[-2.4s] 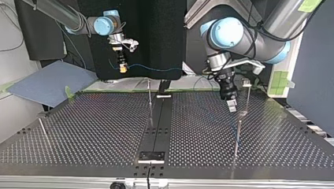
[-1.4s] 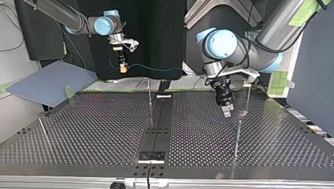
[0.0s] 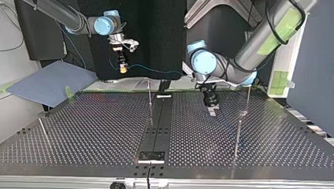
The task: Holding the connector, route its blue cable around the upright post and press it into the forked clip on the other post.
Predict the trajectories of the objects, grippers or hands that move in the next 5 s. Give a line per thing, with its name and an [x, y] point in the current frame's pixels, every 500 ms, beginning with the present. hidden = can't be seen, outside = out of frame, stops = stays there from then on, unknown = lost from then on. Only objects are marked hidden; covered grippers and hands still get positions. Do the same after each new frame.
robot's left gripper: [215, 111] [205, 103] [197, 98] [199, 94] [197, 88] [208, 88] [212, 94] [220, 98] [213, 95] [204, 91] [201, 89]

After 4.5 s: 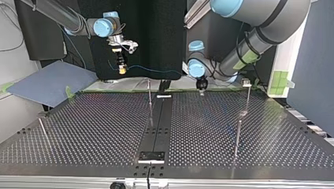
robot's left gripper: [203, 91] [201, 89] [195, 84] [189, 83] [191, 80] [190, 77] [187, 73] [178, 78] [170, 79] [171, 83] [172, 83]

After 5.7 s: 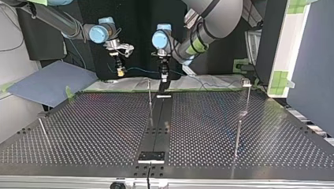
robot's left gripper: [164, 79] [159, 71] [160, 72] [157, 73] [160, 76] [158, 77] [157, 77] [154, 78] [154, 79] [153, 81] [154, 83]
robot's right gripper: [122, 72] [122, 72] [121, 72] [122, 72] [120, 73] [119, 73] [118, 74] [117, 76] stops

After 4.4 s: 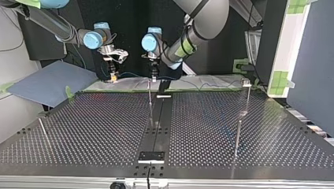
robot's left gripper: [154, 81] [154, 83] [155, 85] [156, 86] [162, 84] [158, 79] [156, 78] [153, 74] [151, 74] [151, 73] [153, 70]

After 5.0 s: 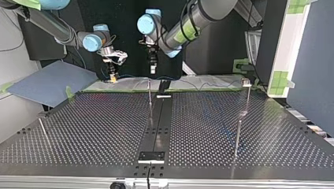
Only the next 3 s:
robot's left gripper: [153, 70] [158, 64] [163, 59] [163, 58] [166, 54] [174, 53] [178, 55]

